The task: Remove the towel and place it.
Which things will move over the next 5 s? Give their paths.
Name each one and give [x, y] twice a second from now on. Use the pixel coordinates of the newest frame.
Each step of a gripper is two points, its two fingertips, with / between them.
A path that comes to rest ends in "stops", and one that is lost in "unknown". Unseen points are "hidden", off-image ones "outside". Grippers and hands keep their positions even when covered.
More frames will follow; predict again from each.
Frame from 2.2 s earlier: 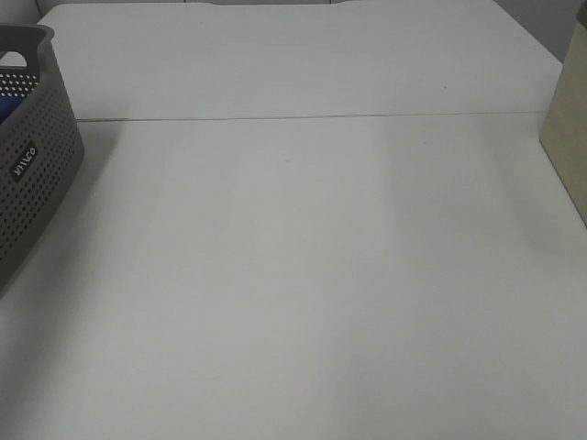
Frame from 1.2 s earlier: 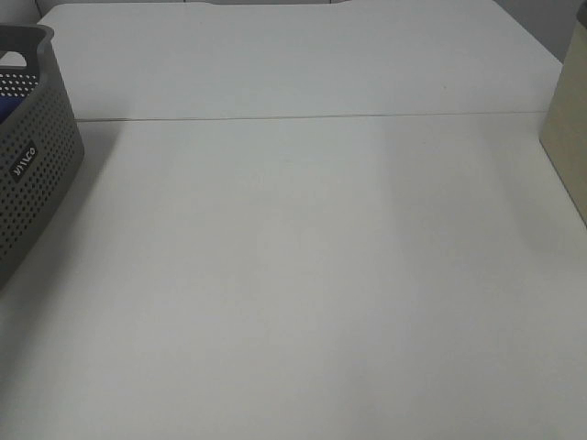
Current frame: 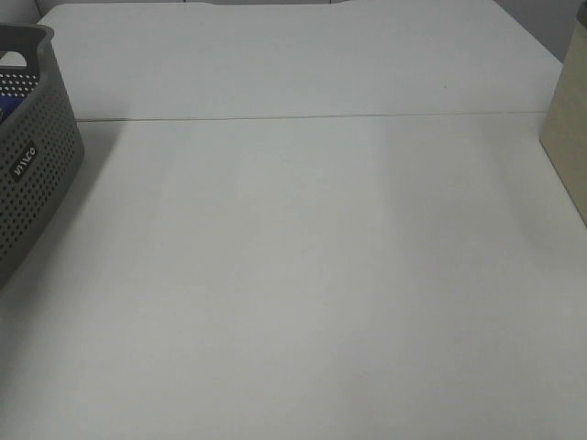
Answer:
blue towel: [7, 108] [7, 108] [7, 108] [7, 107] [10, 102] [32, 90] [54, 78] [94, 75] [123, 96] [135, 104] [141, 103]
right gripper: outside outside outside outside outside outside outside outside outside [502, 168]/[505, 156] [403, 157]/[405, 146]

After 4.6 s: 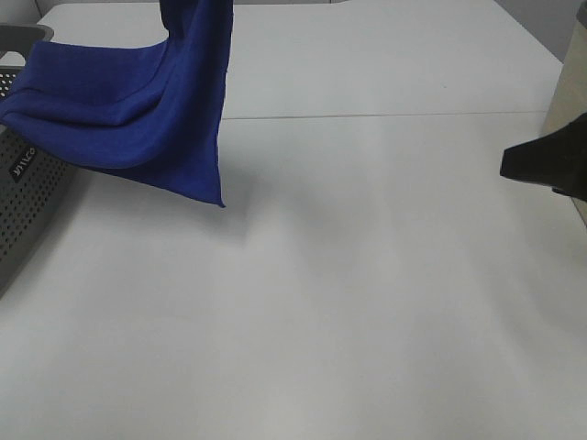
blue towel: [137, 104] [142, 103] [146, 101] [147, 98] [147, 96] [148, 95] [162, 97] [209, 103] [268, 112] [337, 123] [373, 128]
right gripper: [502, 168]/[505, 156] [378, 154]/[380, 143] [260, 144]/[262, 134] [199, 155]/[203, 146] [183, 167]/[188, 156] [188, 175]/[196, 171] [220, 166]/[230, 168] [315, 163]/[315, 155] outside outside outside

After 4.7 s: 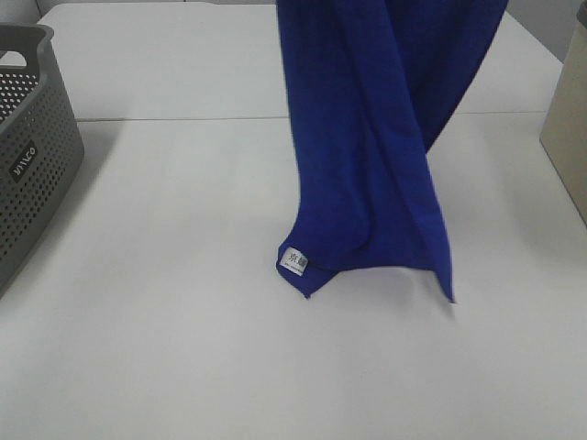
blue towel: [378, 128] [369, 128] [360, 127] [353, 133] [354, 165] [341, 166] [293, 102] [297, 51] [302, 76] [308, 106] [314, 136]

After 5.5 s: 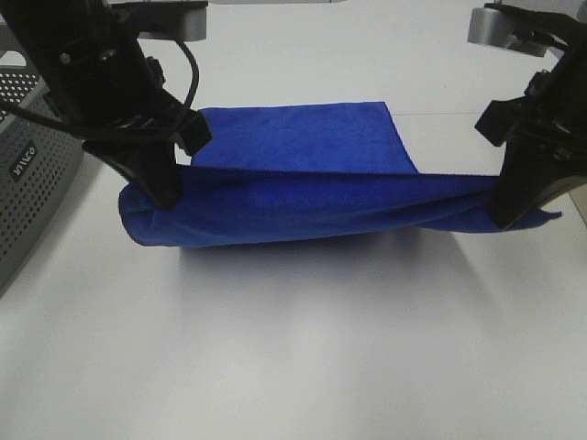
blue towel: [316, 179] [326, 240] [326, 285] [331, 308] [334, 312] [331, 313] [322, 315] stops
left gripper: [163, 207]/[172, 203] [149, 325]/[161, 320] outside outside outside outside outside outside outside [107, 372]/[157, 373] [104, 231]/[155, 230]
right gripper: [491, 218]/[501, 227] [541, 328]/[556, 343] outside outside outside outside outside outside outside [503, 285]/[526, 303] [454, 158]/[484, 173]

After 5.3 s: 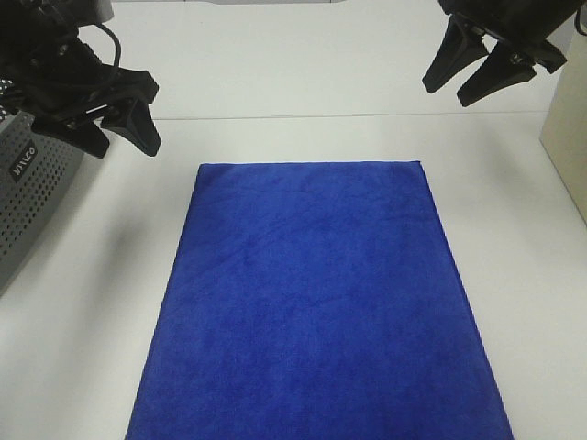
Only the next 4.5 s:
left gripper: [102, 156]/[154, 154] [143, 173]/[190, 168] [155, 181]/[198, 171] [167, 184]/[206, 172] [178, 186]/[213, 171] [183, 180]/[216, 165] [196, 179]/[229, 168] [219, 182]/[233, 176] [228, 167]/[234, 163] [229, 151]/[235, 147]
right gripper: [427, 90]/[462, 104] [416, 118]/[447, 131] [431, 125]/[459, 141] [430, 147]/[457, 161] [428, 167]/[456, 179] [422, 164]/[449, 178] [401, 162]/[427, 177] [395, 168]/[407, 174] [400, 164]/[405, 167] [405, 157]/[408, 160]

